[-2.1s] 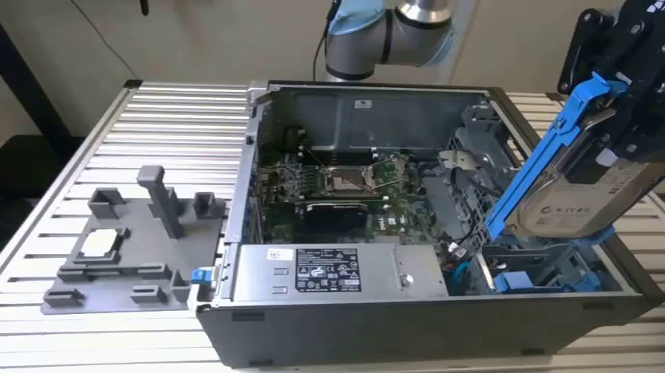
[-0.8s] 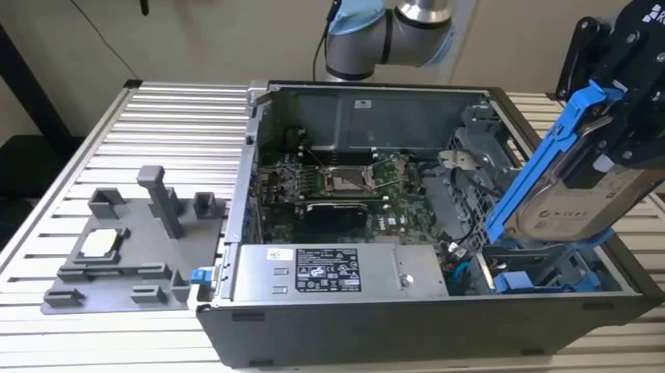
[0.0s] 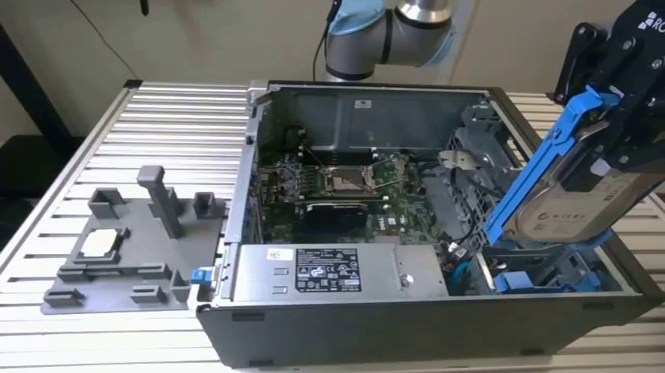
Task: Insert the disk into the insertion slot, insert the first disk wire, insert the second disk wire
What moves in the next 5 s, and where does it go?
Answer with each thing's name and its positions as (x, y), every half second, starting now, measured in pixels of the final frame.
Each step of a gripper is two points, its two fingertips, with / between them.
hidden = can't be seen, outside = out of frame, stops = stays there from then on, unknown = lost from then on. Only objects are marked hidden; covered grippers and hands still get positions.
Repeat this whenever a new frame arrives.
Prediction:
hard disk in blue caddy: (580, 181) (579, 181) (577, 181) (576, 180) (574, 180) (574, 184) (574, 187) (574, 190) (573, 193) (572, 196) (570, 199)
gripper: (555, 173)/(569, 193) (555, 173)/(569, 193) (553, 172)/(567, 191) (551, 171)/(565, 190) (549, 172)/(563, 191) (549, 174)/(563, 193) (550, 177)/(564, 196) (551, 180)/(566, 199) (551, 183)/(565, 202) stops

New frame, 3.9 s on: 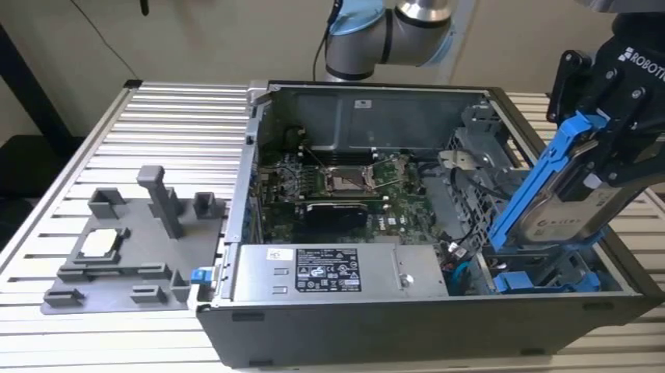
hard disk in blue caddy: (574, 193) (572, 196) (570, 199) (569, 202) (567, 205) (565, 208) (563, 210) (561, 213) (559, 215) (557, 218) (554, 221)
gripper: (551, 183)/(566, 201) (550, 186)/(564, 204) (549, 188)/(563, 207) (549, 190)/(563, 209) (547, 194)/(560, 212) (546, 197)/(558, 216) (544, 200)/(555, 219) (541, 203)/(553, 222) (540, 206)/(551, 224) (540, 208)/(551, 226) (537, 212)/(548, 230)

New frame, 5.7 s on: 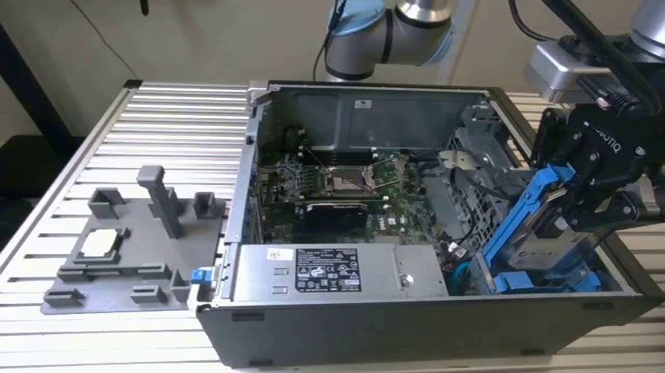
hard disk in blue caddy: (550, 226) (547, 229) (545, 231) (540, 242) (528, 267) (526, 273) stops
gripper: (532, 219)/(542, 237) (529, 223)/(538, 241) (526, 226)/(536, 244) (526, 227)/(536, 245) (526, 226)/(536, 245) (525, 224)/(537, 247) (526, 222)/(539, 245) (531, 220)/(544, 244) (543, 220)/(557, 243) (556, 219)/(571, 243) (568, 219)/(583, 242)

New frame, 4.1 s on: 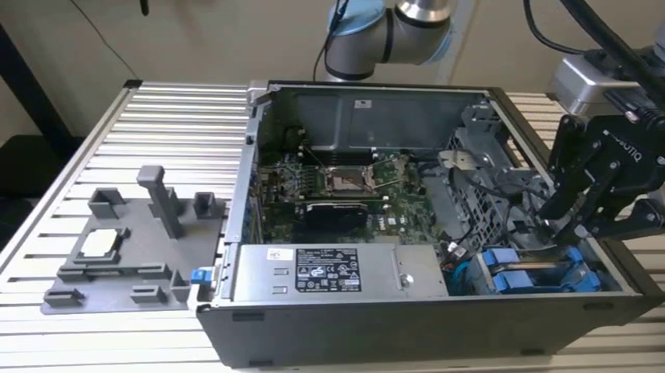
gripper: (546, 220)/(560, 243) (559, 219)/(574, 243) (570, 219)/(585, 242) (581, 218)/(597, 242) (587, 216)/(603, 239) (585, 211)/(601, 233) (582, 205)/(598, 227) (582, 204)/(597, 226) (581, 205)/(597, 226) stops

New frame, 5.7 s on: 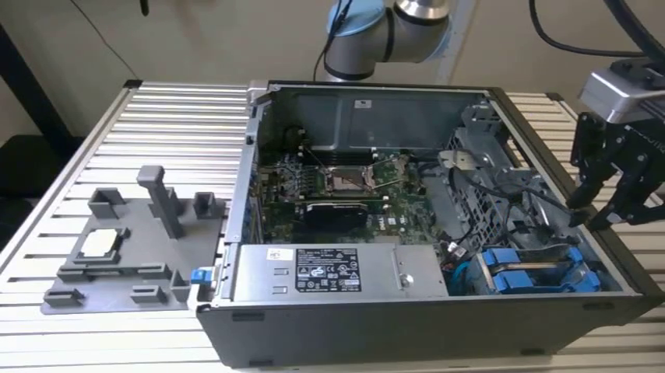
gripper: (574, 208)/(592, 229) (567, 208)/(585, 229) (567, 209)/(585, 229) (568, 209)/(586, 229) (569, 208)/(588, 229) (569, 209)/(588, 229) (574, 215)/(582, 224) (575, 216)/(581, 222) (575, 216)/(581, 222) (575, 217)/(581, 223) (573, 222)/(579, 229)

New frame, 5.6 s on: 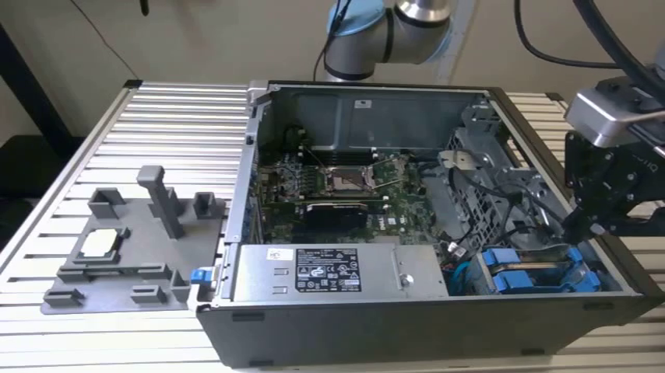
gripper: (570, 230)/(576, 237) (568, 238)/(574, 245) (567, 241)/(573, 248) (567, 241)/(573, 248) (566, 239)/(572, 246) (564, 231)/(569, 239) (563, 233)/(568, 240) (563, 236)/(567, 243) (563, 238)/(567, 246) stops

